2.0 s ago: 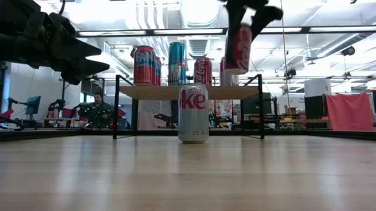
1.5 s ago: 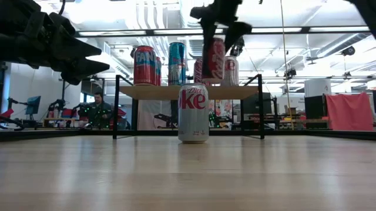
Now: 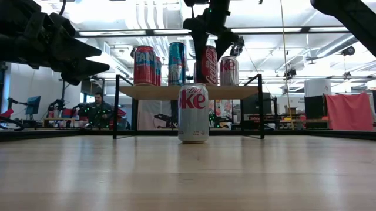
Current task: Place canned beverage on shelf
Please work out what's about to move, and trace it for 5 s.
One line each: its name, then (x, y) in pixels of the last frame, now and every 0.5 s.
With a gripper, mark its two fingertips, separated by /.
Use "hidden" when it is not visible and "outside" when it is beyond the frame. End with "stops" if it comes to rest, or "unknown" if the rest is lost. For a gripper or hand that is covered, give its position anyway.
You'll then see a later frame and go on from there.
robot's right gripper: (200, 59)/(215, 62) (200, 59)/(214, 62) (201, 59)/(214, 62) (200, 59)/(216, 62) (197, 58)/(216, 61) (198, 50)/(218, 54) (204, 19)/(230, 20) (204, 34)/(231, 36) (201, 54)/(228, 57) (207, 59)/(233, 60) (203, 67)/(230, 69)

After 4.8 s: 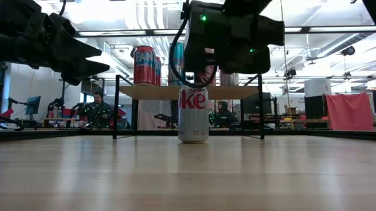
silver Diet Coke can: (193, 113) (193, 113) (193, 113) (193, 113) (193, 113) (193, 113) (193, 113) (193, 113) (190, 113) (183, 103) (193, 108)
robot's right gripper: (204, 68)/(230, 69) (203, 55)/(231, 59) (187, 47)/(218, 57) (181, 63)/(215, 74) (172, 67)/(204, 80) (181, 65)/(213, 76) (176, 88)/(207, 98) (180, 93)/(207, 100) (179, 94)/(200, 101) (175, 81)/(189, 90) (184, 85)/(195, 94)

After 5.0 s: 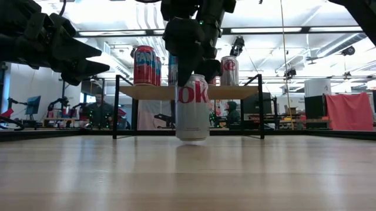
silver Diet Coke can: (193, 108) (194, 111) (196, 112) (196, 112) (196, 112) (196, 112) (195, 112) (190, 112) (192, 95) (221, 51) (232, 48)
robot's right gripper: (184, 85)/(195, 94) (181, 85)/(198, 96) (179, 89)/(204, 97) (180, 89)/(211, 97) (184, 84)/(220, 90) (180, 99)/(214, 104) (177, 98)/(211, 101) (180, 103)/(205, 108) (177, 89)/(202, 95) (205, 40)/(227, 45) (230, 35)/(250, 37)

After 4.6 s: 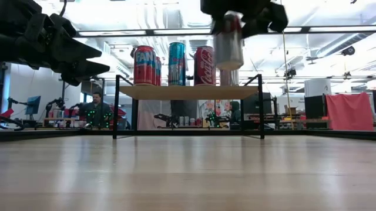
silver Diet Coke can: (228, 42) (232, 49) (237, 57) (239, 62) (236, 64) stops
robot's right gripper: (213, 35)/(234, 40) (233, 40)/(252, 42) (236, 46)/(255, 48) (226, 55)/(246, 56) (225, 57)/(244, 58) (224, 60)/(243, 62) (223, 60)/(244, 62) (222, 60)/(244, 64) (226, 62)/(249, 66) stops

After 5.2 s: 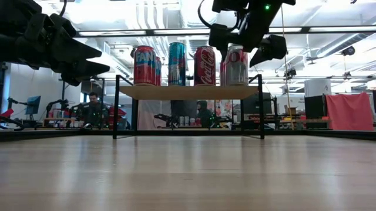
robot's right gripper: (225, 61)/(248, 65) (235, 61)/(258, 65) (253, 52)/(276, 57) (235, 44)/(248, 55) outside (267, 11)/(262, 31) (276, 36)/(275, 52) (283, 48)/(283, 61) (283, 58)/(286, 69) (285, 72)/(288, 82) (285, 72)/(289, 82)

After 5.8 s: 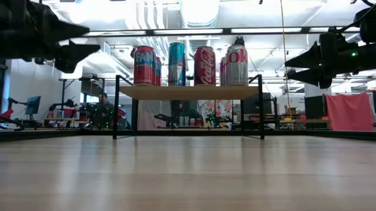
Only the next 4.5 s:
robot's left gripper: (99, 48)/(89, 33) (99, 52)/(90, 52) stops

